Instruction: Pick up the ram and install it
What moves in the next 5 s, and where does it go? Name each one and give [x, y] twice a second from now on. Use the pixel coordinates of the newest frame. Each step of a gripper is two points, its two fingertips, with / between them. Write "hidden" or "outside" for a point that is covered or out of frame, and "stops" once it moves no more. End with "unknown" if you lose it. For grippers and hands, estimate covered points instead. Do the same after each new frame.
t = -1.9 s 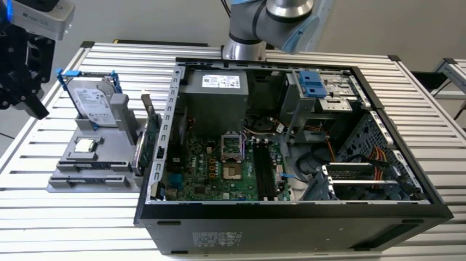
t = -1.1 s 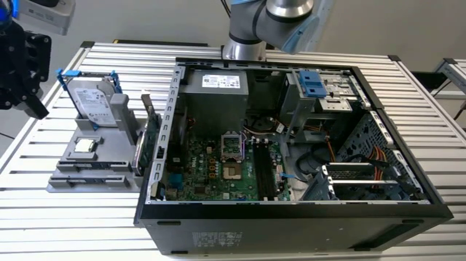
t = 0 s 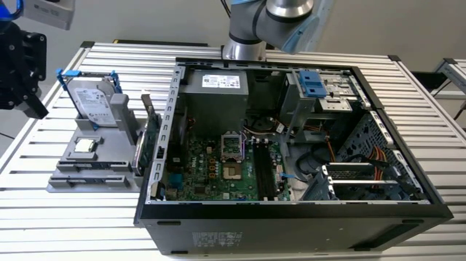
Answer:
gripper: [40, 114]/[40, 114] [40, 115]/[40, 115] [39, 115]/[39, 115] [39, 115]/[39, 115] [39, 115]/[39, 115] [39, 115]/[39, 115] [38, 115]/[38, 115] [38, 115]/[38, 115] [38, 115]/[38, 115] [44, 87]/[21, 134] [44, 87]/[21, 134]

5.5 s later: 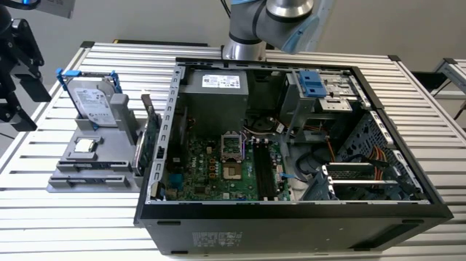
gripper: [44, 87]/[21, 134] [45, 87]/[20, 134] [47, 87]/[19, 134] [47, 87]/[19, 134] [47, 88]/[19, 134] [48, 89]/[20, 136] [49, 91]/[21, 137] [50, 92]/[23, 138] [51, 93]/[25, 139] stops

